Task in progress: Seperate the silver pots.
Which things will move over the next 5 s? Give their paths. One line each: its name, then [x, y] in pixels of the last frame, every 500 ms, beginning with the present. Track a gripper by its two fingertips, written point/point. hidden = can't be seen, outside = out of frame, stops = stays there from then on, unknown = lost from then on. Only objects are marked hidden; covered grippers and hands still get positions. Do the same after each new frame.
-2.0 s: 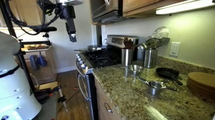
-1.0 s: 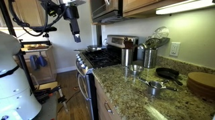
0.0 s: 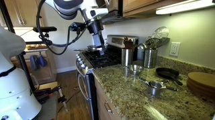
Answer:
gripper: [103, 54]/[104, 51] [113, 60]/[115, 57] [119, 62]/[120, 60] [119, 65]/[121, 62] [127, 69]/[130, 64] [130, 78]/[134, 72] [135, 81]/[140, 75] [140, 84]/[144, 77] [143, 86]/[146, 81] [144, 86]/[146, 83] [144, 86]/[145, 83]

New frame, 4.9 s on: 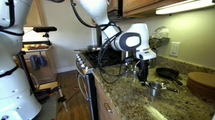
medium silver pot: [152, 85] [152, 84] [152, 84] [152, 83] [152, 81] [149, 78] [144, 74] [137, 71] [135, 70] [133, 71] [130, 72]
small silver pot: [161, 87] [160, 86] [159, 85] [160, 85] [159, 83] [156, 79] [151, 76] [144, 73] [141, 72] [139, 73] [136, 75]
gripper: [144, 86]/[146, 83] [145, 85]/[146, 83] [145, 83]/[145, 81] [146, 82]/[146, 80] [146, 80]/[147, 79] [144, 75]/[144, 73] [138, 71]/[138, 70] [133, 69]/[133, 68] [131, 68]/[131, 67] [129, 68]/[130, 67] [126, 70]/[126, 69]

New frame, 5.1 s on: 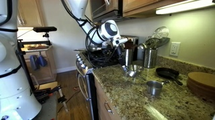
medium silver pot: [130, 73] [129, 74] [128, 77] [128, 79] [129, 80] [129, 81] [132, 82] [133, 83] [130, 81] [128, 82] [127, 82]
small silver pot: [135, 75] [135, 76] [134, 79] [133, 80] stops
gripper: [126, 70]/[126, 69] [125, 71]/[126, 70] [124, 73]/[125, 73] [122, 77]/[123, 76] [123, 78]/[123, 77] [124, 78]/[125, 78] [127, 80]/[127, 79] [129, 81]/[129, 80] [126, 78]/[126, 78] [122, 78]/[123, 77] [121, 79]/[122, 78]

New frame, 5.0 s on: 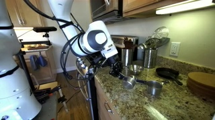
medium silver pot: [127, 82] [129, 83] [130, 84] [129, 79] [129, 77] [130, 78] [132, 79] [133, 81] [133, 83] [133, 85] [135, 87]
gripper: [121, 79]/[122, 78] [125, 79]/[125, 78] [124, 81]/[124, 80] [123, 76]/[123, 75] [123, 73]/[123, 72] [124, 75]/[125, 74] [126, 75]/[126, 74] [127, 77]/[128, 76] [128, 81]/[129, 80] [127, 83]/[127, 82] [129, 84]/[130, 83]

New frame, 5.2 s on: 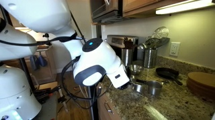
medium silver pot: [136, 87] [137, 89] [135, 91] stops
gripper: [130, 84]/[130, 83] [130, 86]/[130, 84] [128, 92]/[130, 83] [125, 93]/[128, 79] [122, 88]/[124, 76] [123, 82]/[123, 72] [127, 76]/[126, 68] [127, 73]/[124, 66] [128, 72]/[125, 66] [133, 71]/[129, 65] [134, 75]/[131, 68]

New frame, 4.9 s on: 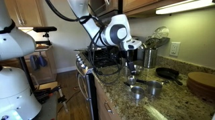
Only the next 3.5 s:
gripper: [134, 74]/[130, 68] [134, 76]/[131, 69] [134, 79]/[132, 72] [135, 80]/[133, 74] [135, 79]/[134, 77] [134, 78]/[134, 78] [134, 79]/[133, 76] [134, 79]/[133, 76]

